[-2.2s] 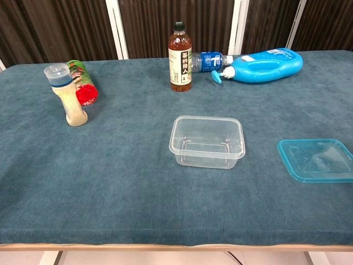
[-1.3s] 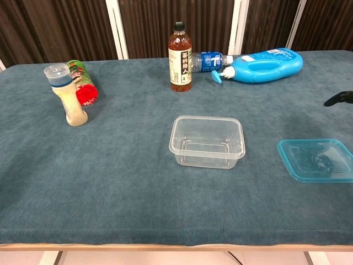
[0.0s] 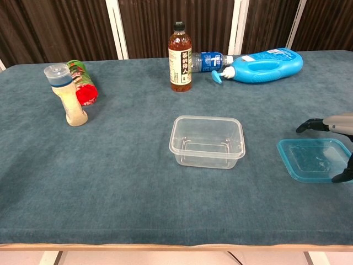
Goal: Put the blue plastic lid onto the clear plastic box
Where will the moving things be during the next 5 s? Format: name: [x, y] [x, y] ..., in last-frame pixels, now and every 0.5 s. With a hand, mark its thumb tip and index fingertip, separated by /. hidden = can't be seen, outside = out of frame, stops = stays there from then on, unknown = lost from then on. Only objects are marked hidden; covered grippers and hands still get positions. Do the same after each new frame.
blue plastic lid: [320, 160] [322, 158] [321, 156] [323, 138] [303, 104] [243, 109] [216, 121] [207, 125] stops
five-fingered robot hand: [332, 181]/[297, 131] [333, 182]/[298, 135] [331, 179]/[298, 133] [331, 161]/[302, 113] [309, 127]/[288, 78] [246, 130]/[236, 84] [217, 142]/[211, 97] [207, 148]/[202, 103] stops

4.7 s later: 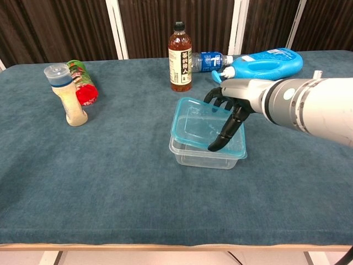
clear plastic box: [207, 142] [206, 142] [205, 141] [205, 141] [205, 141] [207, 141] [211, 138] stops
five-fingered robot hand: [208, 149]/[204, 103] [207, 148]/[202, 103] [205, 146]/[201, 102] [204, 150]/[200, 106] [205, 154]/[199, 110] [208, 157]/[200, 112] [217, 155]/[205, 109] [221, 155]/[208, 108] [223, 152]/[211, 106] [216, 130]/[205, 96] [208, 124]/[199, 104]

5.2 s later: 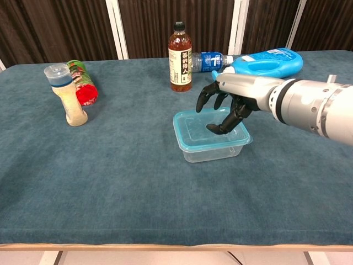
five-fingered robot hand: [207, 126]/[198, 112] [208, 120]/[199, 106] [210, 121]/[203, 111] [212, 126]/[207, 119] [215, 130]/[208, 120] [211, 125]/[204, 116] [195, 126]/[187, 115] [188, 135]/[182, 124] [188, 138]/[182, 127] [189, 134]/[182, 123] [190, 141]/[181, 129]

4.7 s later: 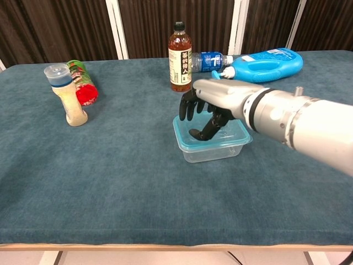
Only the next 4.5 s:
five-fingered robot hand: [189, 131]/[181, 120] [191, 148]/[180, 136] [190, 152]/[179, 140] [193, 153]/[182, 141] [196, 153]/[184, 141] [198, 155]/[186, 142] [199, 156]/[188, 143] [199, 157]/[188, 144] [199, 157]/[187, 145] [233, 119]/[215, 96]

